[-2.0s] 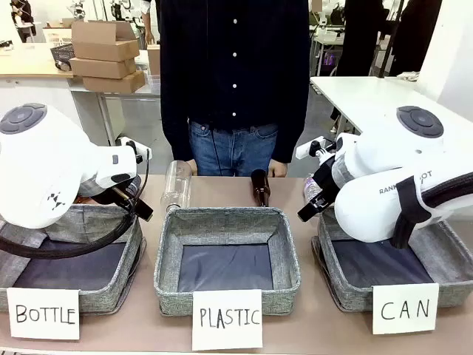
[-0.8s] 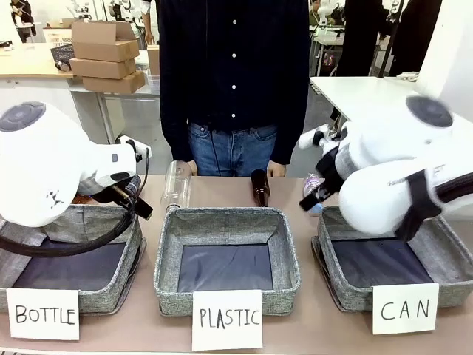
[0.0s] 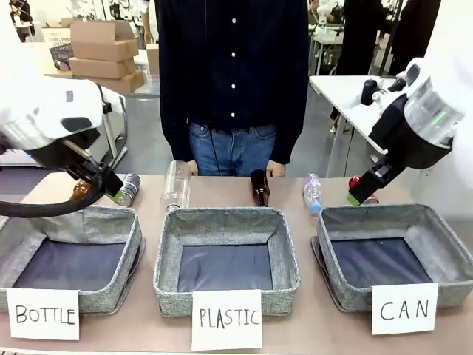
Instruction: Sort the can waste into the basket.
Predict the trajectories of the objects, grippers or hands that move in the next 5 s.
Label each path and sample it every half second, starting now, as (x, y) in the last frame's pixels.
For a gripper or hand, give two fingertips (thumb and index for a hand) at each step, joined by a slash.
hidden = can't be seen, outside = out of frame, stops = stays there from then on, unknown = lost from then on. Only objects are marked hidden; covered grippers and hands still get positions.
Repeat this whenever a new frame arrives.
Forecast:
dark brown glass bottle: (261, 189) (261, 189) (261, 189) (247, 168) (235, 122) (230, 12) (226, 12) (199, 30) (130, 150) (76, 246) (78, 251)
hand on the left: (195, 176)/(187, 183) (195, 176)/(187, 183) (194, 176)/(186, 183) (193, 176)/(185, 182) (192, 175)/(185, 182) (199, 142)/(196, 150) (218, 6)/(232, 17) (193, 27)/(203, 28) (137, 150)/(123, 147) (97, 244)/(65, 239) (123, 220)/(100, 218)
hand on the right: (268, 176)/(274, 182) (267, 176)/(273, 182) (258, 144)/(258, 157) (241, 143)/(251, 157) (226, 115)/(242, 126) (221, 6)/(230, 2) (227, 36)/(231, 33) (237, 132)/(244, 140) (255, 156)/(262, 162) (269, 176)/(275, 179) (264, 176)/(270, 179)
robot's left gripper: (118, 197)/(85, 177) (98, 181)/(83, 185) (57, 124)/(62, 159) (58, 138)/(62, 171) (55, 138)/(59, 170) (55, 138)/(59, 171) (49, 133)/(40, 161) (45, 118)/(31, 147) outside outside outside
robot's right gripper: (384, 177)/(353, 200) (398, 183)/(378, 172) outside (459, 179)/(465, 137) (465, 179)/(472, 136) (464, 179)/(471, 136) (465, 179)/(471, 137) (465, 180)/(471, 137) (465, 180)/(471, 137) (463, 182)/(469, 140) (463, 183)/(468, 141)

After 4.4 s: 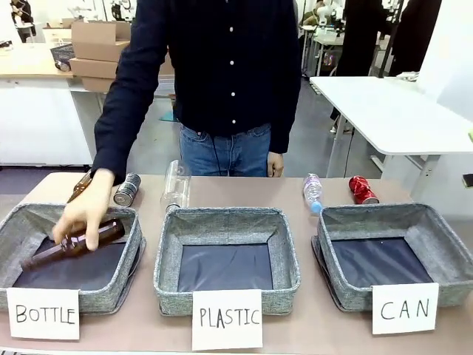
dark brown glass bottle: (75, 245) (78, 250) (80, 256) (83, 261) stops
small plastic bottle with blue cap: (313, 194) (313, 194) (313, 194) (313, 194) (313, 194) (313, 194) (268, 151) (240, 34) (234, 85) (231, 183) (229, 261)
hand on the left: (92, 248)/(58, 243) (118, 224)/(93, 223) (143, 200)/(128, 202) (169, 176)/(163, 181) (179, 176)/(172, 181) (187, 175)/(181, 181) (188, 175)/(182, 181) (188, 175)/(182, 181) (184, 174)/(177, 181) (179, 173)/(172, 180) (175, 173)/(167, 179)
hand on the right: (270, 176)/(276, 179) (265, 176)/(271, 179) (260, 176)/(267, 179) (255, 175)/(262, 180) (276, 167)/(287, 171) (296, 173)/(316, 175) (257, 148)/(278, 158) (231, 31)/(245, 31) (232, 57)/(242, 59) (237, 124)/(245, 131) (242, 177)/(248, 187)
robot's left gripper: outside outside outside (77, 123)/(59, 143) (114, 165)/(88, 171) (117, 162)/(91, 168) (143, 187)/(117, 190) (146, 190)/(120, 191) (142, 194)/(123, 194) (139, 194)/(126, 194) (137, 189)/(124, 189)

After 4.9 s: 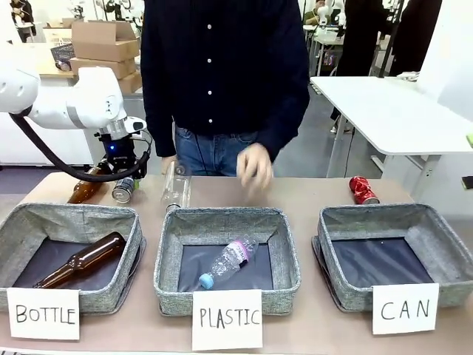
amber glass bottle: (86, 187) (86, 187) (86, 187) (86, 187) (86, 187) (96, 179) (106, 171) (190, 55) (211, 18) stops
black and silver can: (126, 186) (126, 183) (127, 181) (128, 178) (274, 175) (323, 193) (372, 212) (375, 237) (378, 261) (380, 266) (380, 266)
hand on the left: (175, 172)/(168, 179) (174, 174)/(166, 180) (172, 176)/(165, 181) (170, 177)/(163, 182) (174, 172)/(166, 179) (152, 171)/(134, 174) (130, 169)/(102, 168) (201, 63)/(188, 66) (223, 23)/(216, 20) (223, 15)/(215, 16) (223, 18)/(214, 14)
hand on the right: (241, 177)/(247, 188) (246, 177)/(252, 186) (251, 177)/(257, 184) (256, 176)/(263, 182) outside outside (261, 176)/(268, 182) stops
robot's left gripper: (138, 190)/(125, 190) (115, 174)/(103, 175) (59, 213)/(52, 208) (111, 193)/(106, 187) (282, 189)/(283, 177) (392, 217)/(392, 201) (398, 227)/(397, 212) (395, 233)/(395, 213) (393, 228)/(392, 197) (291, 203)/(288, 183) (147, 139)/(144, 137)
robot's right gripper: (463, 183)/(468, 142) (463, 184)/(467, 142) (463, 184)/(468, 142) (469, 185)/(470, 146) outside outside outside outside outside outside (417, 140)/(419, 101)

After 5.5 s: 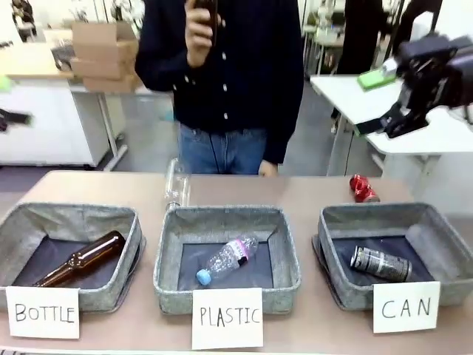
amber glass bottle: (206, 16) (120, 142) (51, 246) (52, 262) stops
large clear plastic bottle: (177, 187) (177, 187) (177, 187) (177, 187) (177, 187) (177, 187) (182, 181) (187, 174) (193, 161) (207, 117) (220, 74)
hand on the left: (220, 18)/(210, 14) (133, 137)/(111, 139) (62, 235)/(32, 241) (78, 231)/(57, 239) (183, 172)/(169, 177) (169, 177)/(162, 182) (182, 173)/(167, 180) (194, 168)/(172, 178) (204, 156)/(181, 168) (202, 109)/(206, 130) (200, 63)/(231, 92)
hand on the right: (260, 175)/(267, 180) (261, 175)/(268, 179) (262, 175)/(269, 178) (260, 175)/(266, 177) (249, 176)/(256, 181) (252, 176)/(259, 181) (258, 176)/(265, 181) (264, 176)/(271, 181) stops
robot's right gripper: (357, 131)/(361, 86) (358, 133)/(361, 88) (358, 133)/(361, 88) (379, 128)/(357, 109) (450, 143)/(408, 141) (430, 148)/(393, 146) (389, 172)/(360, 168) (383, 188)/(355, 184) (378, 194)/(350, 190) (366, 194)/(359, 193) (369, 193)/(356, 192)

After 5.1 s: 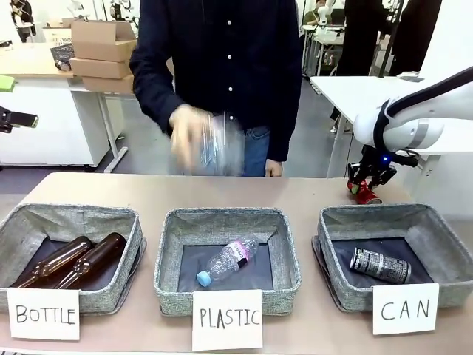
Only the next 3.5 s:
black and silver can: (380, 266) (380, 266) (380, 266) (380, 266) (380, 266) (367, 251) (361, 245) (361, 245)
small plastic bottle with blue cap: (228, 262) (228, 262) (246, 247) stops
large clear plastic bottle: (217, 144) (225, 260) (227, 268) stops
crushed red can: (364, 192) (365, 183) (398, 141) (442, 205) (437, 205) (408, 249) (393, 266) (388, 265)
hand on the left: (209, 122)/(192, 167) (229, 248)/(208, 263) (209, 196)/(194, 220) (193, 169)/(185, 177) (180, 175)/(174, 182) (178, 175)/(171, 182) (180, 176)/(173, 182) (186, 176)/(178, 183)
hand on the right: (267, 176)/(273, 181) (268, 176)/(275, 178) (267, 177)/(273, 180) (261, 177)/(268, 181) (254, 176)/(261, 180) (254, 176)/(261, 180) (257, 176)/(264, 181) (261, 176)/(268, 182)
robot's right gripper: (369, 193)/(356, 192) (369, 178)/(355, 177) (397, 139)/(384, 141) (441, 201)/(433, 208) (433, 201)/(425, 208) (436, 192)/(425, 205) (438, 185)/(425, 200) (415, 141)/(417, 131)

